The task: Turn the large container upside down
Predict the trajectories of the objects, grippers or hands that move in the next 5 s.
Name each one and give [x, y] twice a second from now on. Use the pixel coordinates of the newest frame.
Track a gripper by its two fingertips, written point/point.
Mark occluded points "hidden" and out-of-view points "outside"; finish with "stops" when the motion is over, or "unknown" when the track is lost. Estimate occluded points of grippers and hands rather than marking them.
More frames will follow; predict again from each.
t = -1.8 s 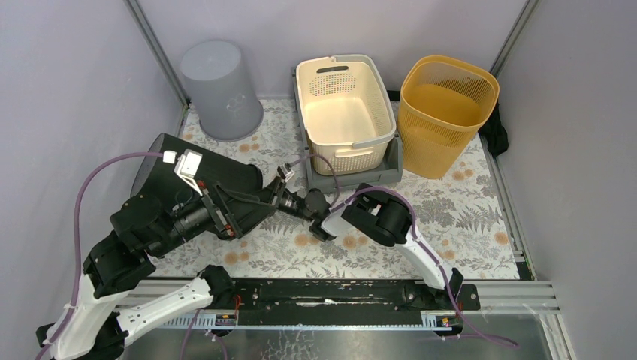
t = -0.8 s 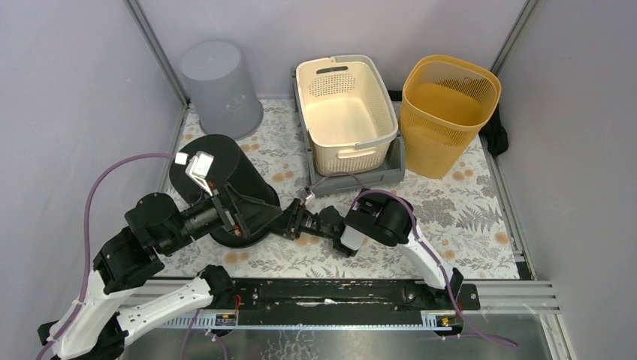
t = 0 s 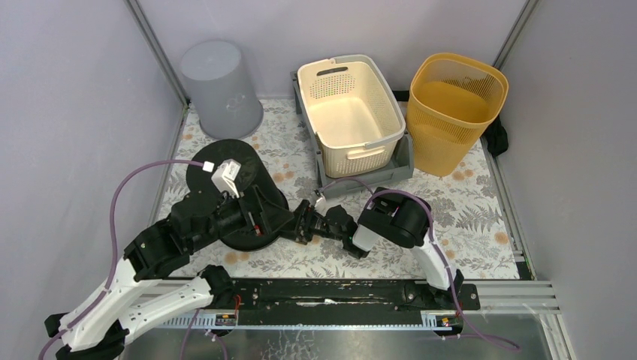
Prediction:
black bucket: [237, 195] [240, 197] [238, 193] [240, 183] [239, 169] [228, 154] [195, 147] stops
robot's left gripper: [272, 213]/[293, 213] [273, 215]/[295, 213] [269, 218]/[293, 215] [257, 217]/[284, 212] [258, 197]/[285, 191] [236, 182]/[260, 169] [207, 174]/[227, 157] [206, 167]/[226, 150] [213, 158]/[236, 144] [239, 178]/[259, 172] [250, 198]/[269, 193]
robot's right gripper: [274, 225]/[281, 232] [275, 229]/[287, 237] [283, 234]/[299, 239] [290, 229]/[306, 232] [302, 234]/[318, 237] [311, 237]/[326, 239] [319, 242]/[334, 244] [321, 243]/[336, 244] [322, 245]/[337, 246] [322, 230]/[341, 227] [338, 147]/[369, 147]

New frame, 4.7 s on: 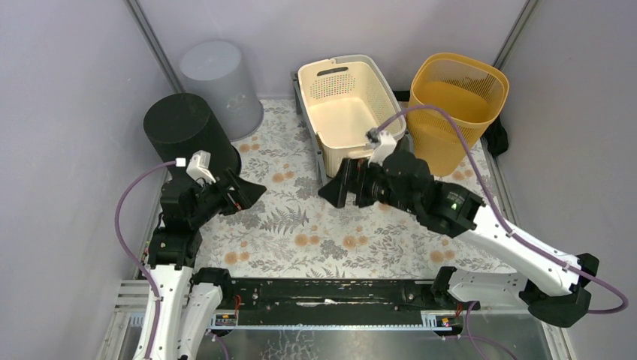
yellow slotted bin: [455, 113] [455, 113] [455, 113] [455, 113] [457, 114] [469, 111] [480, 110] [473, 113] [445, 114] [413, 119] [371, 134]
robot's left gripper: [246, 191]/[265, 186] [252, 199]/[270, 194] [256, 197]/[273, 192] [265, 201]/[284, 198] [266, 201]/[286, 198] [265, 199]/[286, 197] [265, 196]/[286, 194] [262, 185]/[283, 184] [252, 175]/[274, 176] [232, 184]/[253, 190] [232, 186]/[252, 191]
robot's right gripper: [320, 190]/[346, 186] [366, 116]/[399, 121] [402, 93]/[433, 97] [395, 96]/[418, 98] [412, 97]/[413, 97] [421, 98]/[422, 98] [453, 81]/[454, 81] [448, 91]/[449, 91] [431, 105]/[432, 105] [415, 106]/[416, 106] [388, 114]/[388, 114]

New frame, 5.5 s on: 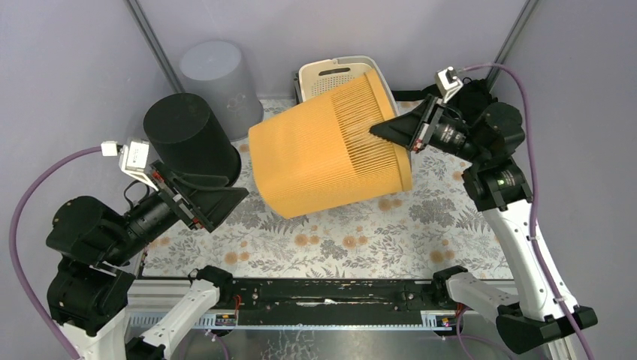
yellow slotted bin: [331, 147] [295, 165] [259, 183] [235, 192] [218, 199] [203, 202] [187, 203] [186, 214] [185, 230] stops
robot's left gripper: [228, 177]/[246, 187] [233, 173]/[249, 183] [235, 170]/[248, 181] [238, 169]/[250, 180] [241, 169]/[254, 179] [243, 169]/[255, 179] [245, 168]/[258, 176] [250, 168]/[264, 174] stops
robot's right gripper: [371, 127]/[371, 128] [317, 150]/[317, 151] [297, 157]/[297, 157] [274, 167]/[274, 167] [264, 177]/[264, 177] [246, 178]/[246, 179] [226, 177]/[226, 178] [236, 187]/[235, 190] [251, 194]/[250, 199] [233, 181]/[236, 188] [213, 179]/[220, 185]

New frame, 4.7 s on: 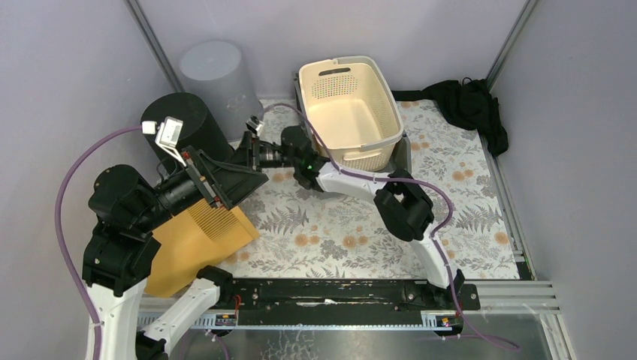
yellow slotted bin: [185, 230] [185, 230] [183, 229] [183, 229] [184, 229] [182, 226] [189, 216] [201, 204] [212, 196] [218, 192] [221, 190]
robot's right gripper: [217, 172]/[222, 178] [214, 182]/[222, 187] [219, 180]/[228, 185] [207, 192]/[215, 196] [205, 211]/[209, 212] [204, 208]/[205, 208] [222, 199]/[222, 200] [247, 198]/[247, 198] [257, 202]/[257, 205] [268, 208]/[268, 213] [279, 225]/[280, 232]

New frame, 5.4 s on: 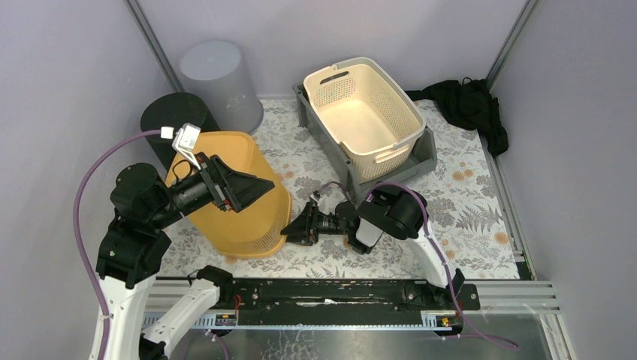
black bucket: [190, 145] [190, 145] [190, 145] [187, 144] [186, 143] [180, 141] [175, 139] stops
yellow slotted bin: [230, 194] [236, 196] [235, 197] [228, 198] [225, 198] [209, 200] [184, 202] [168, 206] stops
robot's right gripper: [281, 231]/[284, 238] [284, 234]/[287, 240] [278, 237]/[283, 243] [264, 244]/[272, 249] [279, 219]/[289, 224] [259, 218]/[270, 221] [229, 233]/[239, 233] [211, 242]/[220, 241] [227, 232]/[238, 233] [247, 231]/[260, 228] [286, 238]/[300, 230]

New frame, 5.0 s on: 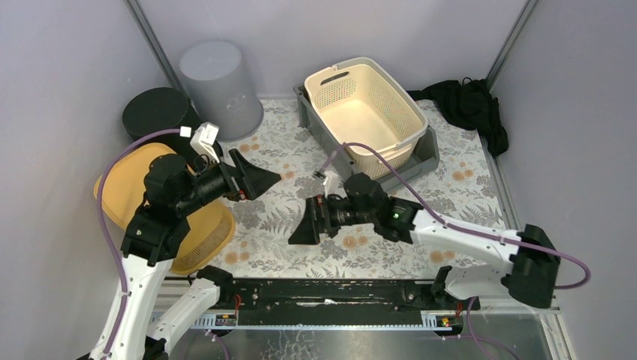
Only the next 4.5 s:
robot's left gripper: [261, 174]/[280, 174] [278, 179]/[294, 177] [301, 216]/[320, 213] [309, 224]/[329, 222] [310, 224]/[331, 222] [314, 216]/[334, 215] [315, 205]/[335, 206] [311, 205]/[331, 207] [307, 203]/[327, 205] [304, 203]/[324, 204]
robot's right gripper: [289, 240]/[304, 231] [324, 243]/[338, 233] [340, 240]/[356, 232] [335, 242]/[354, 233] [344, 222]/[368, 216] [375, 156]/[402, 167] [391, 138]/[412, 159] [390, 144]/[408, 167] [390, 149]/[406, 169] [390, 155]/[401, 168]

